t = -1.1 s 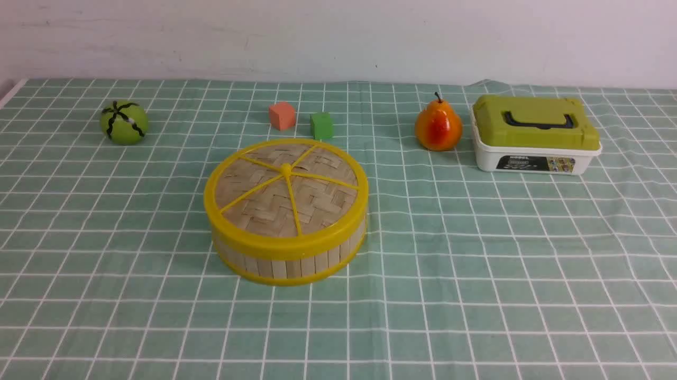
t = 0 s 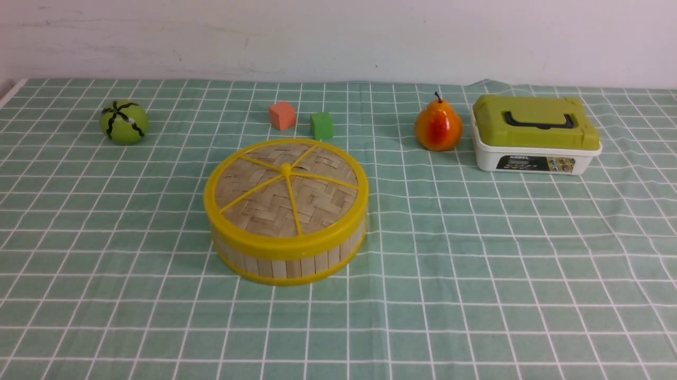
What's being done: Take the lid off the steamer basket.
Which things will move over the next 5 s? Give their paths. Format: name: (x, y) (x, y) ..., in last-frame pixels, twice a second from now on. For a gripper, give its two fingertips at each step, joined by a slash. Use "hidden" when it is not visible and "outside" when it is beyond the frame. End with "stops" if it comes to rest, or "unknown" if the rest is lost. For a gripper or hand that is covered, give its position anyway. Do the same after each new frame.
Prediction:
yellow-rimmed woven bamboo steamer lid: (287, 195) (287, 195) (287, 195) (287, 195) (287, 195) (287, 195) (287, 195) (287, 195) (287, 195) (201, 181) (108, 199)
robot's left gripper: outside outside outside outside (148, 221)/(148, 221) (278, 133)/(278, 133) (280, 159)/(297, 159) (275, 171)/(300, 171) (283, 169)/(293, 169) (267, 82)/(277, 81) (67, 197)/(81, 196)

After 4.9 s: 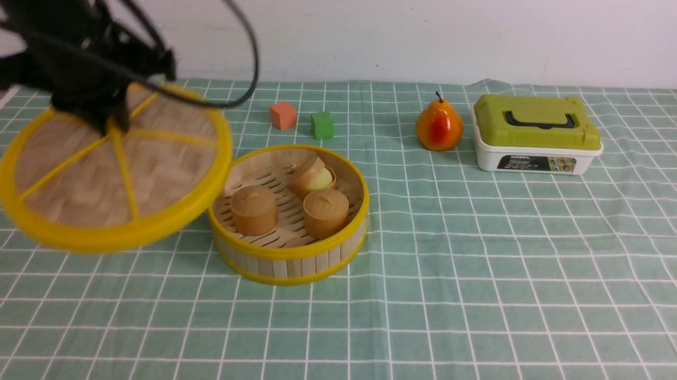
yellow-rimmed woven bamboo steamer lid: (115, 167) (92, 298) (110, 301) stops
robot's left gripper: (106, 130)/(119, 129) (84, 263)/(96, 260) (77, 262)/(114, 252) (20, 225)/(25, 224) (22, 304)/(22, 304) (27, 313)/(27, 313) (20, 315)/(20, 315) outside outside stops

